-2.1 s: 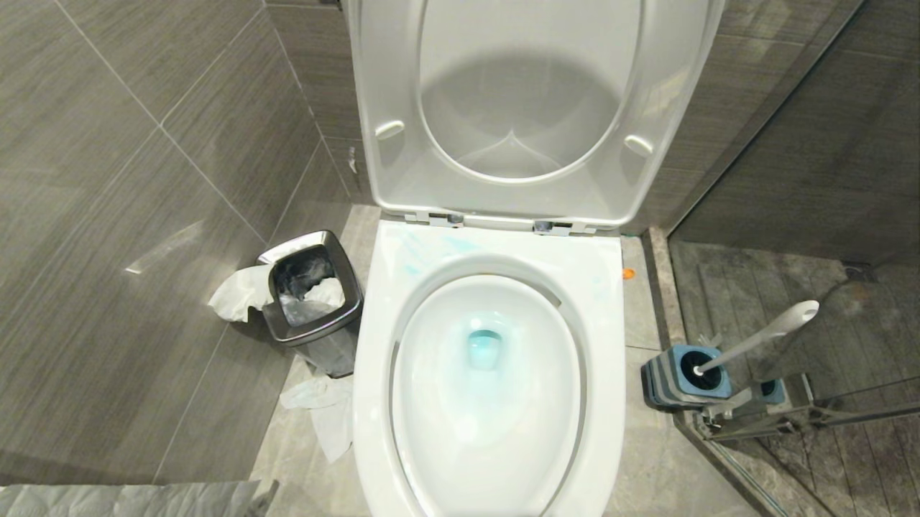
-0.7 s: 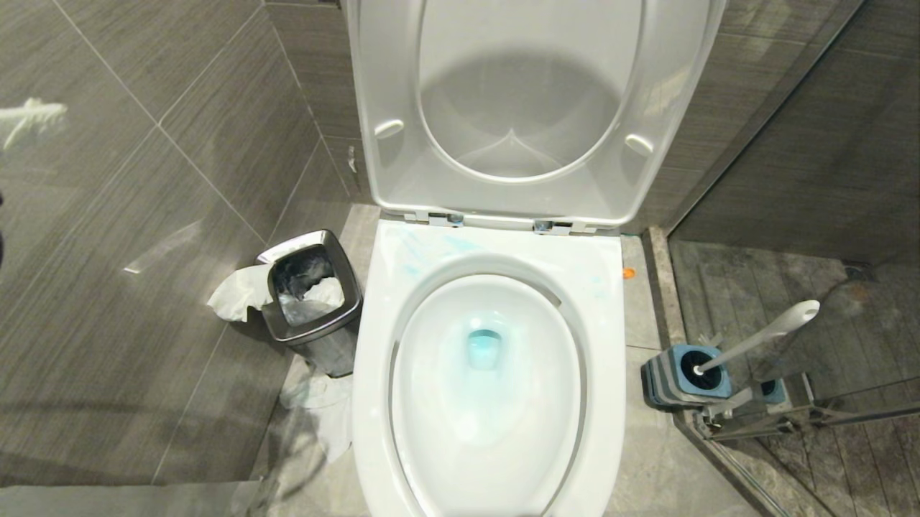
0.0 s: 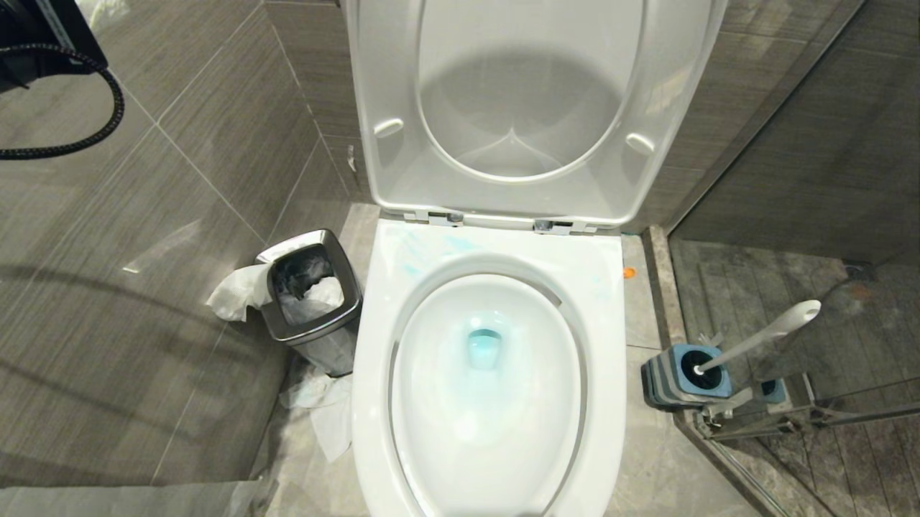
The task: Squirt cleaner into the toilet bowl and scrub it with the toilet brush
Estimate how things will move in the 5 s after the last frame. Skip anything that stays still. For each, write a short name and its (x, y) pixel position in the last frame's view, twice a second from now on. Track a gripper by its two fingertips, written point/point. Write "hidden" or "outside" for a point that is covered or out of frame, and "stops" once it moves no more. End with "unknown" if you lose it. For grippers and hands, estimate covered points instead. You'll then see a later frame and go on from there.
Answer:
white toilet seat: (526, 89) (526, 89) (526, 89) (528, 86) (531, 84) (533, 81) (536, 75) (539, 69) (544, 62) (550, 55) (551, 55)
white toilet lid: (528, 83) (528, 83) (528, 83) (530, 81) (532, 78) (535, 75) (537, 69) (540, 64) (545, 56) (550, 49) (551, 49)
robot's left gripper: (123, 6)/(125, 6) outside outside outside outside outside outside outside outside outside outside

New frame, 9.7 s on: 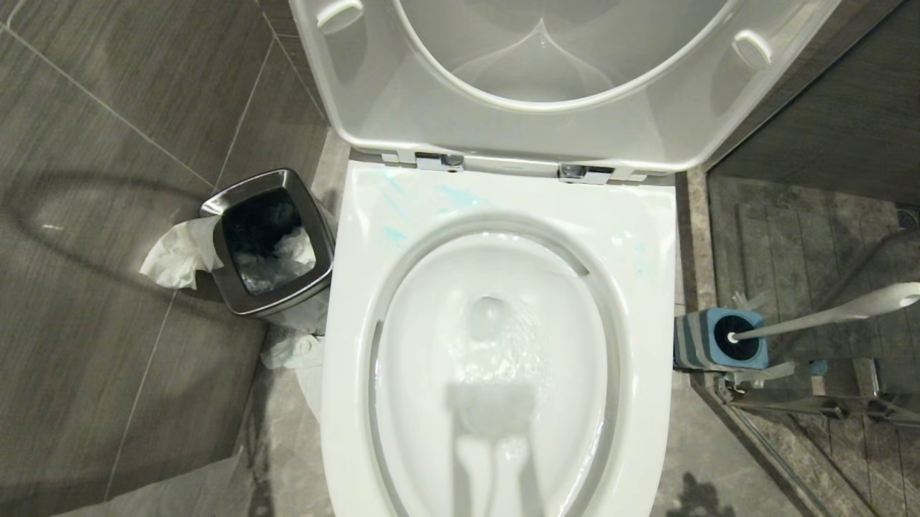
robot's left gripper: outside outside outside outside outside (174, 31)/(175, 31) outside outside outside outside outside

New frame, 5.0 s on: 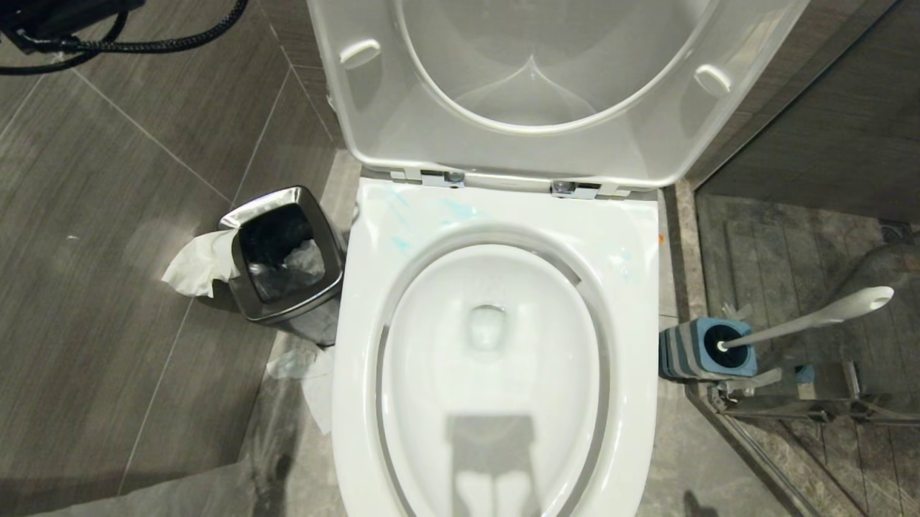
white toilet seat: (548, 63) (550, 65) (556, 66) (564, 69) (572, 72) (560, 85) (553, 93) (553, 93) (553, 93) (553, 189) (553, 284)

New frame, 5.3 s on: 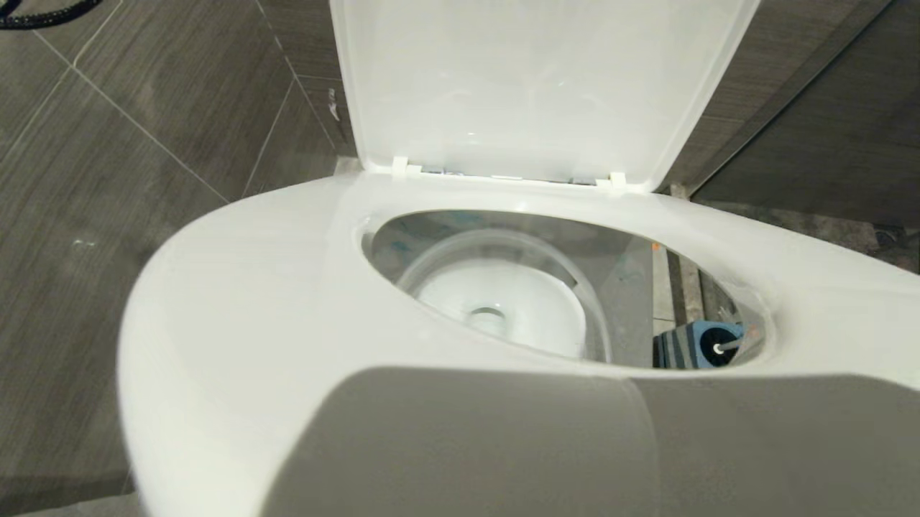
white toilet seat: (553, 348) (551, 355) (548, 363) (545, 371) (542, 376) (539, 379) (536, 382) (533, 385) (529, 387) stops
white toilet lid: (540, 72) (540, 72) (540, 72) (540, 72) (540, 72) (542, 72) (545, 72) (555, 69) (565, 66) stops

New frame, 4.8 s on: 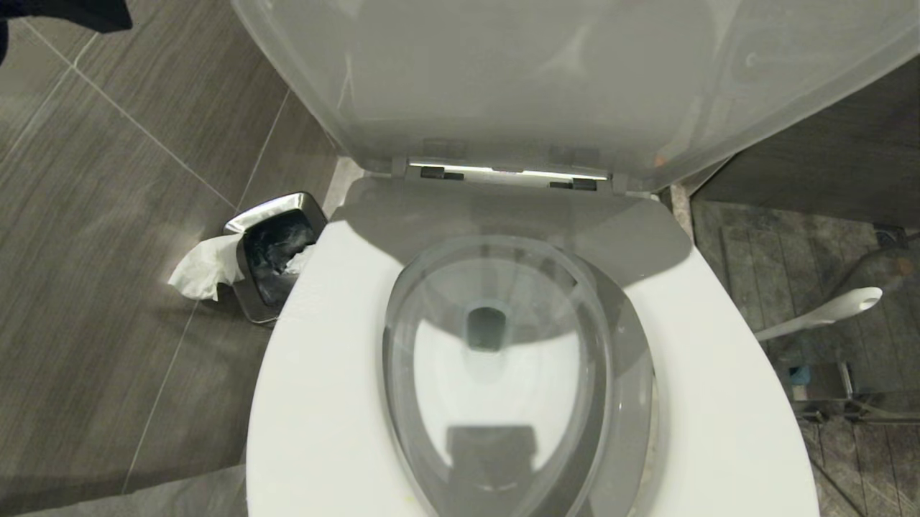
white toilet seat: (525, 389) (521, 387) (516, 382) (509, 373) (502, 370) (497, 366) (497, 368) (497, 371) stops
white toilet lid: (572, 66) (569, 76) (562, 86) (545, 108) (521, 157) (509, 196) (507, 206) (506, 213) (507, 220) (507, 232) (506, 247)
robot's left gripper: outside outside outside outside outside outside outside outside (304, 54)/(306, 55) (407, 126)/(409, 127) (436, 226)/(438, 227)

